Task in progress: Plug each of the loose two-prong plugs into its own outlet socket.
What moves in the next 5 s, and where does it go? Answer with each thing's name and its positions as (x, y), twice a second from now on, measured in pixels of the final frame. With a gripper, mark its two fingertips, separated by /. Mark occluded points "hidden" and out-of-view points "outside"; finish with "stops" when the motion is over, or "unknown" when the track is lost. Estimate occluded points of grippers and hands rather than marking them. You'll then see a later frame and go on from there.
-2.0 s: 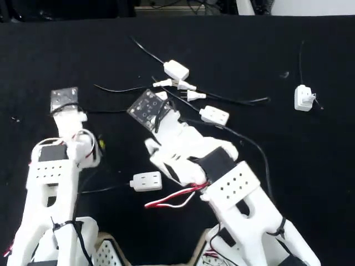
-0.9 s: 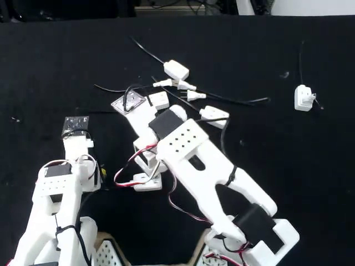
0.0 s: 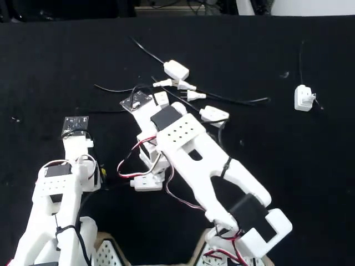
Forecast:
right gripper: (158, 178)/(168, 171) (160, 178)/(169, 171) (168, 177)/(175, 169) (159, 175)/(169, 168) (162, 175)/(171, 168) (160, 176)/(169, 169) (155, 177)/(165, 170) stops

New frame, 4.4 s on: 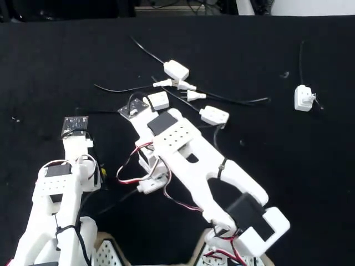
white outlet socket with black cord: (153, 182) (153, 182) (153, 182) (153, 182) (153, 182) (153, 183) (152, 183) (152, 183) (152, 185) (154, 190) (154, 190)
right gripper: (155, 180)/(165, 173) (154, 178)/(165, 172) (153, 176)/(164, 170) (153, 175)/(163, 169) (153, 176)/(163, 170) (153, 177)/(164, 170) (153, 178)/(164, 171) (153, 178)/(164, 171) (163, 186)/(172, 179) (187, 205)/(192, 198) (185, 208)/(191, 200)

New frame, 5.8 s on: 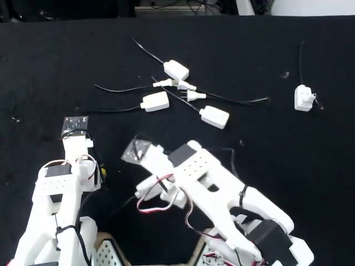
left gripper: (104, 173)/(92, 173) (104, 173)/(92, 173) (104, 173)/(92, 173) (104, 173)/(91, 173) (103, 173)/(91, 173) (103, 172)/(91, 172) (102, 172)/(90, 172) (102, 170)/(89, 170) (103, 169)/(91, 169) (109, 167)/(97, 166) (112, 169)/(99, 168)
right gripper: (178, 206)/(185, 198) (168, 196)/(176, 189) (158, 187)/(167, 180) (151, 182)/(161, 175) (160, 193)/(169, 185) (168, 205)/(176, 196) (176, 210)/(183, 201) (178, 189)/(186, 180) (180, 177)/(189, 169) (175, 176)/(184, 168) (181, 189)/(190, 182)

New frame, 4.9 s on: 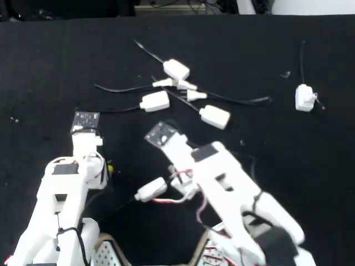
left gripper: (112, 169)/(99, 168) (112, 169)/(99, 168) (109, 144)/(95, 143) (118, 123)/(102, 122) (135, 114)/(115, 114) (136, 118)/(115, 118) (138, 122)/(116, 121) (140, 127)/(121, 120) (142, 130)/(123, 121) stops
right gripper: (180, 189)/(190, 181) (182, 191)/(191, 183) (174, 161)/(184, 153) (164, 138)/(175, 130) (155, 131)/(166, 123) (150, 135)/(162, 126) (147, 137)/(159, 128) stops

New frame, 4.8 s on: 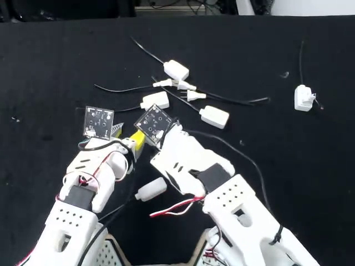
left gripper: (143, 130)/(123, 123) (143, 130)/(123, 123) (140, 132)/(120, 123) (138, 132)/(118, 123) (138, 131)/(118, 124) (139, 133)/(119, 128) (141, 135)/(120, 131) (141, 135)/(120, 133) (139, 134)/(118, 132) (137, 133)/(116, 132) (135, 131)/(114, 129)
right gripper: (148, 138)/(160, 129) (147, 137)/(158, 128) (139, 142)/(150, 132) (134, 141)/(146, 131) (133, 136)/(144, 127) (140, 149)/(151, 140) (150, 166)/(163, 159) (154, 174)/(168, 168) (155, 175)/(168, 169) (156, 177)/(168, 170) (150, 167)/(162, 160)

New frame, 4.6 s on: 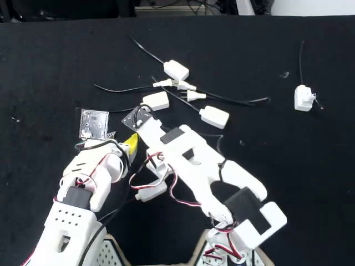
white outlet socket with black cord: (151, 190) (151, 190) (151, 190) (151, 190) (151, 190) (151, 190) (151, 190) (151, 190) (151, 190) (146, 185) (143, 181)
left gripper: (137, 133)/(116, 132) (134, 131)/(113, 129) (132, 128)/(111, 125) (131, 127)/(110, 124) (131, 125)/(110, 123) (131, 125)/(110, 123) (127, 126)/(105, 125) (105, 142)/(83, 144) (94, 167)/(74, 169) stops
right gripper: (156, 177)/(168, 171) (149, 164)/(160, 157) (141, 151)/(152, 143) (137, 145)/(148, 136) (135, 142)/(146, 133) (134, 140)/(145, 131) (134, 141)/(145, 132) (150, 168)/(160, 158) (161, 199)/(168, 188) (144, 194)/(152, 181) (138, 178)/(148, 167)

